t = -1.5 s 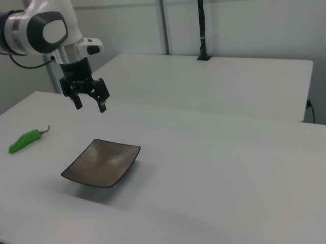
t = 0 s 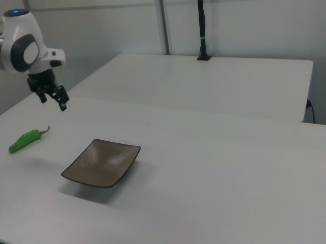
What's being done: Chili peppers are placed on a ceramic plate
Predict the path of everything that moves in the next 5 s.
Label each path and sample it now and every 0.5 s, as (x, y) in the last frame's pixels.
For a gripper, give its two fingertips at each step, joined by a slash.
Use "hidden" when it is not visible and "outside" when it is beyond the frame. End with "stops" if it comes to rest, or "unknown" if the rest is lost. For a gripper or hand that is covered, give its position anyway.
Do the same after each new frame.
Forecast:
green chili pepper: (26, 140) (26, 140) (26, 140) (26, 140) (26, 140) (26, 140) (27, 136) (33, 128) (45, 124) (64, 129) (84, 134)
gripper: (64, 110)/(46, 103) (46, 116)/(28, 109) (38, 122)/(23, 114) (34, 132)/(20, 124) (35, 139)/(22, 130) (32, 144)/(23, 140) (32, 142)/(26, 139) (37, 127)/(32, 125) (47, 129)/(40, 129) (68, 126)/(60, 128) (89, 133)/(81, 134)

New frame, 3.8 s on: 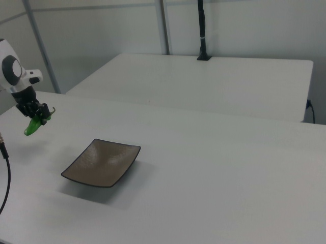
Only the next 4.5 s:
green chili pepper: (38, 123) (57, 127) (76, 132) (94, 137) (98, 150) (101, 163) stops
gripper: (44, 125)/(38, 124) (58, 129)/(50, 130) (82, 127)/(74, 129) (102, 139)/(94, 141) (111, 139)/(89, 143) (112, 132)/(91, 134) (113, 119)/(93, 117) (107, 112)/(86, 107) (109, 115)/(86, 113) (109, 115)/(86, 113)

